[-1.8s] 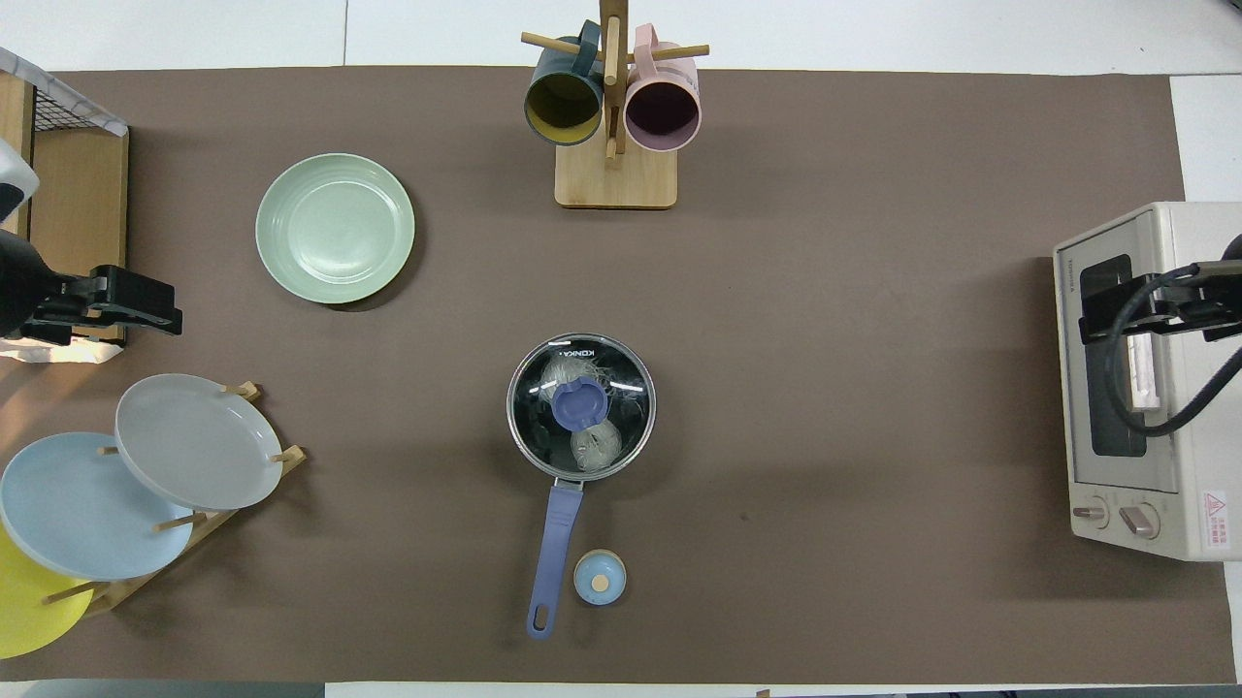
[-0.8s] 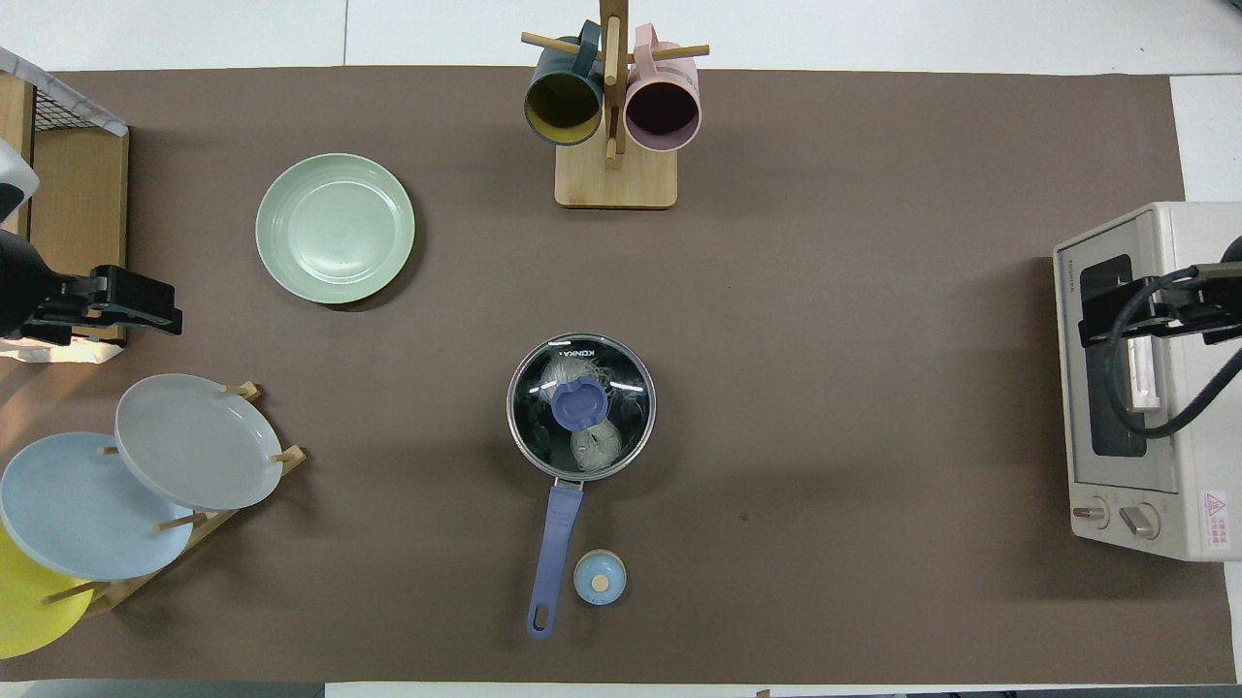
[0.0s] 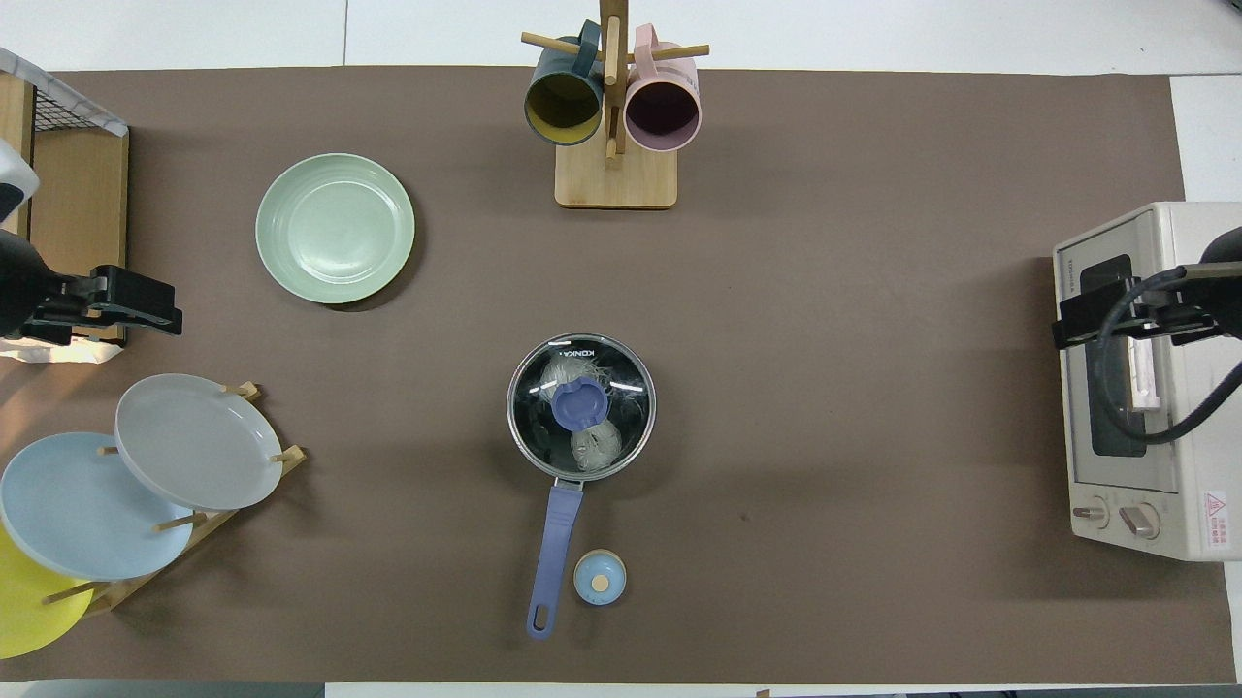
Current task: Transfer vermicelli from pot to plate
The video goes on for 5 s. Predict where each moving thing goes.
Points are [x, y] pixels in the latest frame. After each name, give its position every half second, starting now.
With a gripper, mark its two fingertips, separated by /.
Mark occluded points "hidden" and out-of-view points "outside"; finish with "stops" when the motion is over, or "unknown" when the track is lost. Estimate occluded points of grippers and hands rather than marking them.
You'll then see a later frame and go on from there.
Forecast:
glass lid with blue knob: [580, 405] [580, 405] [580, 405] [580, 405] [580, 405] [580, 405] hidden hidden hidden [624, 371] [761, 289]
robot's left gripper: [168, 319]/[62, 330] [168, 319]/[62, 330] [168, 319]/[62, 330] [168, 319]/[62, 330] [168, 319]/[62, 330] [168, 319]/[62, 330] [168, 319]/[62, 330] [171, 320]/[66, 330] [170, 320]/[65, 330] [174, 320]/[68, 330] [337, 331]/[236, 342]
robot's right gripper: [1168, 331]/[1057, 335] [1006, 339]/[895, 345] [771, 356]/[668, 354] [620, 367]/[532, 362] [611, 382]/[530, 379] [614, 392]/[537, 391] [607, 405]/[533, 406] [606, 408]/[544, 409] [605, 407]/[551, 408] [658, 357]/[600, 360] [799, 283]/[742, 289]

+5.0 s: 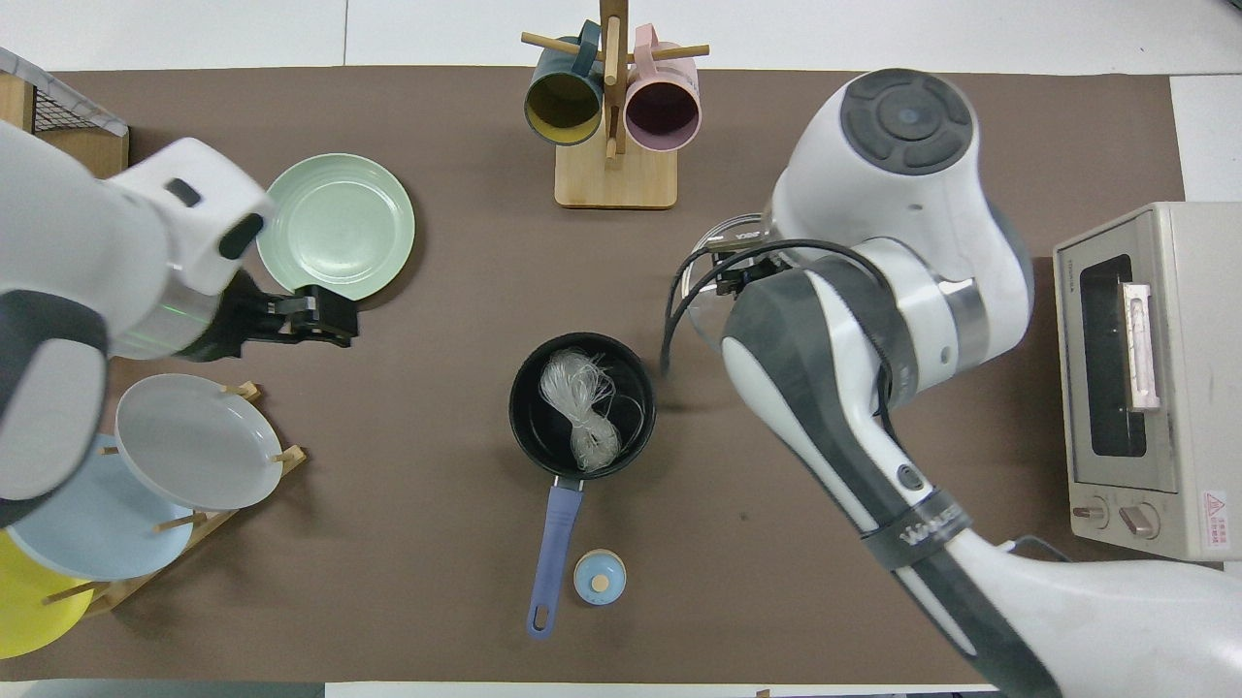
glass lid with blue knob: [761, 289] [883, 273] [906, 304] [905, 314] stops
white vermicelli bundle: [582, 409] [582, 409] [582, 409] [582, 409] [582, 409] [581, 404] [559, 382] [469, 335] [341, 265] [293, 227] [314, 229]
robot's left gripper: [337, 331]/[236, 342] [578, 391]/[497, 410] [613, 407]/[540, 424] [627, 412]/[556, 426] [626, 414]/[557, 425] [602, 413]/[576, 417] [565, 375]/[547, 377] [464, 332]/[443, 336] [305, 255]/[285, 258] [288, 224]/[271, 225] [315, 226]/[298, 225]
robot's right gripper: [799, 283]/[742, 289] [928, 261]/[876, 270] [945, 296]/[896, 306] [944, 309]/[897, 318] [946, 314]/[894, 324] [974, 301]/[902, 314] [1038, 280]/[953, 295] [1132, 296]/[1029, 313] [1165, 307]/[1056, 323] [1171, 307]/[1061, 324] [1181, 321]/[1068, 338]

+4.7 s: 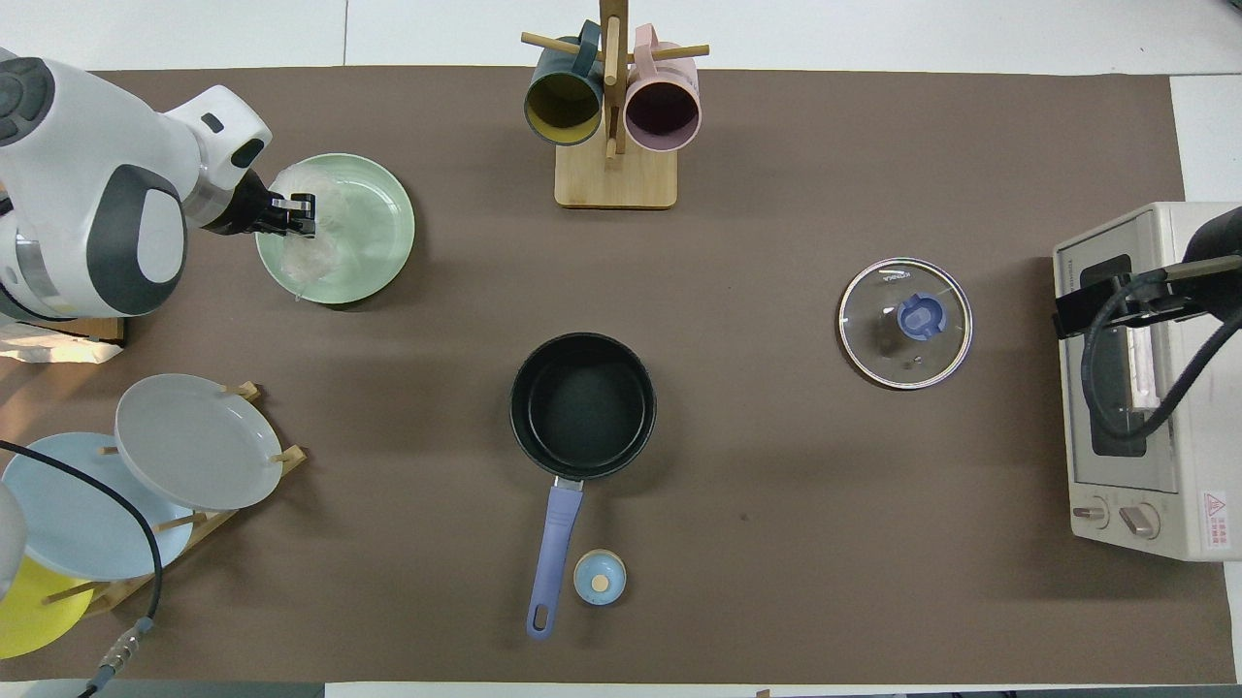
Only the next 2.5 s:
robot's left gripper: [305, 226]/[289, 226] [318, 224]/[300, 223] [326, 215]/[255, 211] [253, 234]/[163, 231] [224, 297]/[124, 296] [247, 309]/[144, 310]
robot's right gripper: [1172, 308]/[1061, 325] [1182, 321]/[1070, 338] [1192, 323]/[1078, 333] stops

